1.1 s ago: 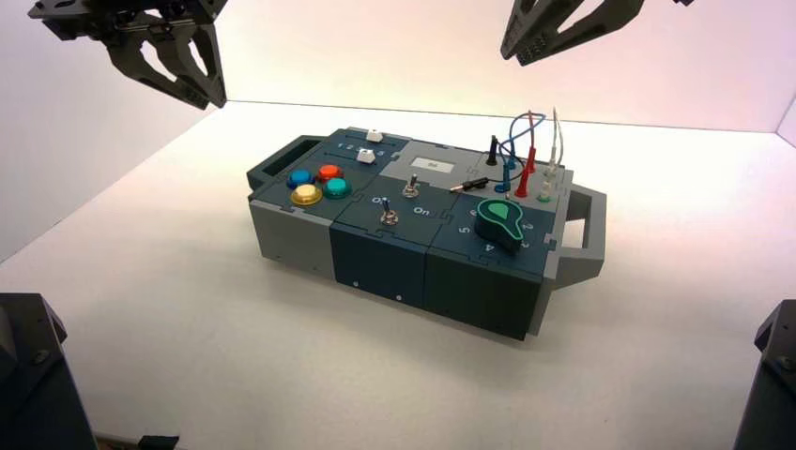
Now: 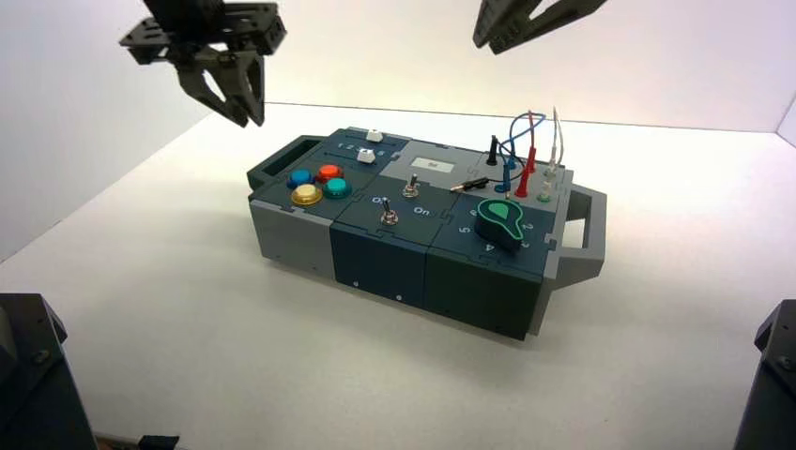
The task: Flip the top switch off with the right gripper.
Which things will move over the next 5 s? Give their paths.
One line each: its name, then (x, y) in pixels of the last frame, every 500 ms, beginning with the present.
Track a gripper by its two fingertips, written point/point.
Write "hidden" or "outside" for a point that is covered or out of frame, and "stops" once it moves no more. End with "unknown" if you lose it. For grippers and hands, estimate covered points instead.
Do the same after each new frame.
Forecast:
robot's left gripper: (230, 116)/(264, 116) (224, 137)/(275, 137) (244, 151)/(294, 153) (244, 172)/(287, 173) (248, 177)/(280, 178) (247, 181)/(279, 183) (247, 186)/(280, 187) stops
robot's right gripper: (475, 22)/(522, 47) (458, 20)/(506, 47) (460, 15)/(507, 40) (466, 21)/(514, 45) (463, 93)/(478, 98) (443, 138)/(444, 139) (426, 165)/(427, 165) (422, 188)/(422, 188) (417, 188)/(418, 188) (414, 181)/(414, 181) (430, 176)/(430, 176)

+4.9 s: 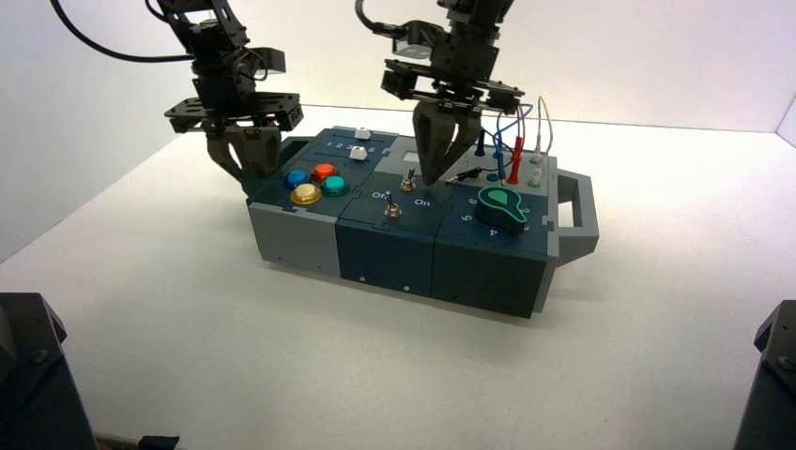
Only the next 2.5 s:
robot's right gripper: (428, 176)/(429, 176) (426, 172)/(426, 172) (419, 170)/(419, 170) (414, 169)/(414, 169) (394, 177)/(394, 177) (382, 163)/(382, 163)

